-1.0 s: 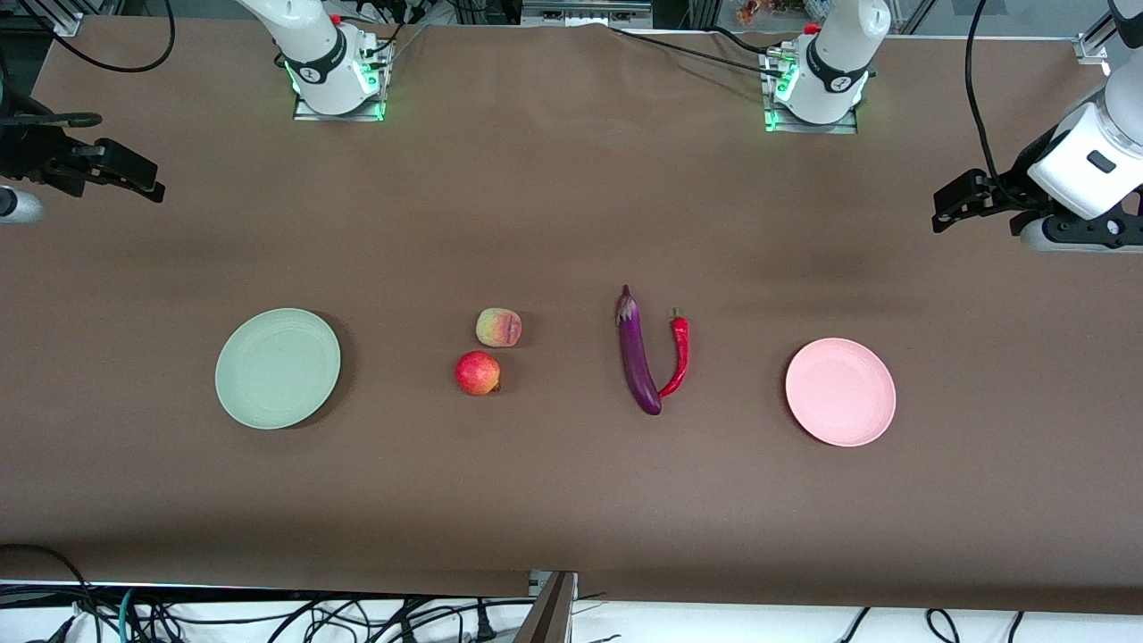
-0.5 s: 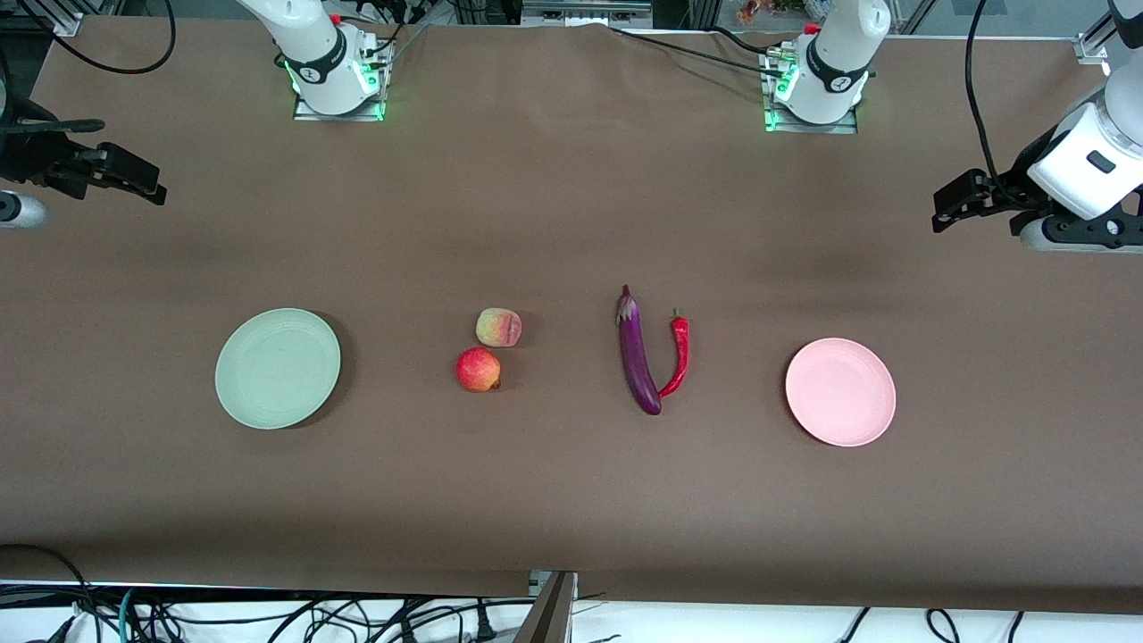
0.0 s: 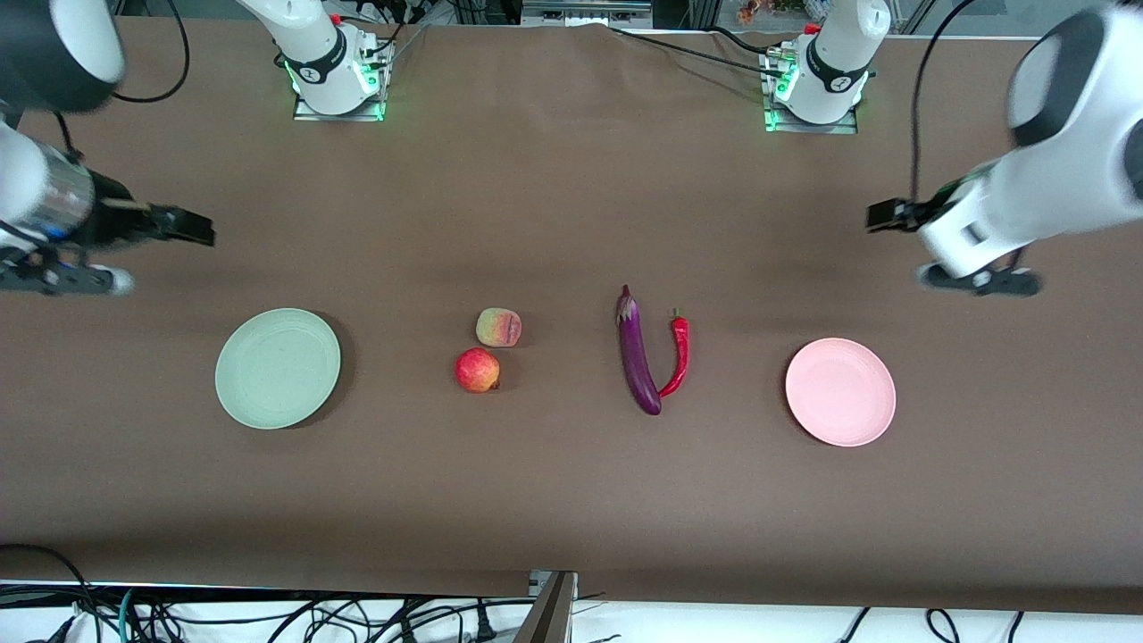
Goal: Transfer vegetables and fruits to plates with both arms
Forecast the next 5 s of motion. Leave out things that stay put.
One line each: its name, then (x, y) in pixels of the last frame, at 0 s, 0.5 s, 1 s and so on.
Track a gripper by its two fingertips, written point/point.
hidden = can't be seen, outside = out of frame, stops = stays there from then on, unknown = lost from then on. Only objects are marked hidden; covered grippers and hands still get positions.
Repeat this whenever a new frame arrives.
yellow-pink peach: (498, 327) (498, 327) (498, 327) (490, 327) (476, 328) (462, 328) (344, 338) (273, 358) (268, 364) hidden (280, 391)
purple eggplant: (636, 352) (636, 352) (636, 352) (636, 352) (636, 352) (636, 352) (636, 352) (636, 352) (637, 352) (649, 352) (702, 347)
red chili pepper: (679, 357) (679, 357) (679, 357) (719, 364) (785, 376) (852, 387) (855, 398) stops
robot's left gripper: (867, 227)/(929, 234) (732, 319)/(782, 332) (659, 338)/(704, 346) (668, 345)/(694, 351) (720, 353)/(729, 354) (872, 369)/(881, 371) (852, 395)/(880, 403) (753, 362)/(804, 374) (603, 344)/(649, 341) (633, 366)/(660, 365) (689, 361)/(711, 359)
robot's right gripper: (148, 241)/(214, 244) (323, 303)/(378, 310) (438, 322)/(485, 336) (470, 321)/(515, 332) (478, 324)/(521, 334) (467, 329)/(505, 336) (311, 339)/(354, 340) (249, 360)/(289, 360) (244, 364)/(286, 364) (343, 358)/(395, 361) (422, 370)/(471, 379)

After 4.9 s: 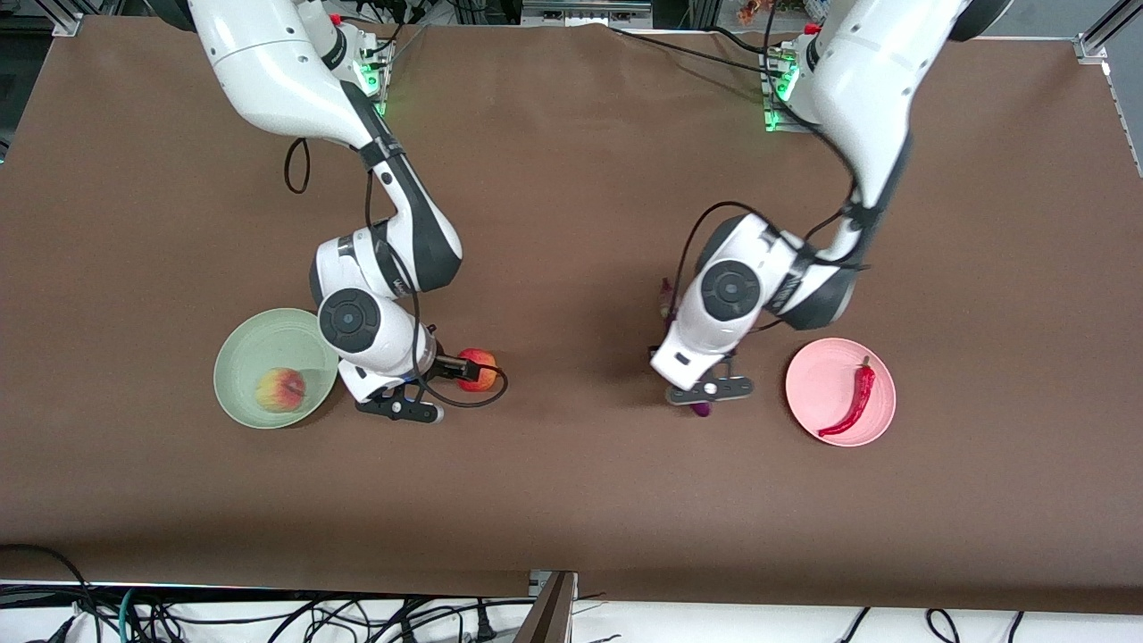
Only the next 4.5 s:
red pomegranate: (477, 372) (477, 372) (477, 372) (465, 373) (353, 364) (305, 345) (284, 337) stops
purple eggplant: (680, 350) (831, 333) (832, 357) (827, 364) stops
robot's left gripper: (671, 364)/(691, 362) (825, 361)/(848, 364) (826, 378)/(846, 385) (821, 383)/(869, 401) (876, 327)/(941, 345) (982, 244)/(1062, 254) (975, 232)/(1051, 229) (978, 223)/(1053, 222) (973, 219)/(1047, 219) (971, 216)/(1045, 218)
robot's right gripper: (417, 369)/(466, 377) (452, 369)/(498, 379) (457, 368)/(502, 377) (458, 368)/(499, 375) (317, 366)/(362, 368) (279, 340)/(324, 343) (257, 344)/(301, 347) (196, 339)/(253, 340) (110, 290)/(180, 289) (73, 230)/(150, 229)

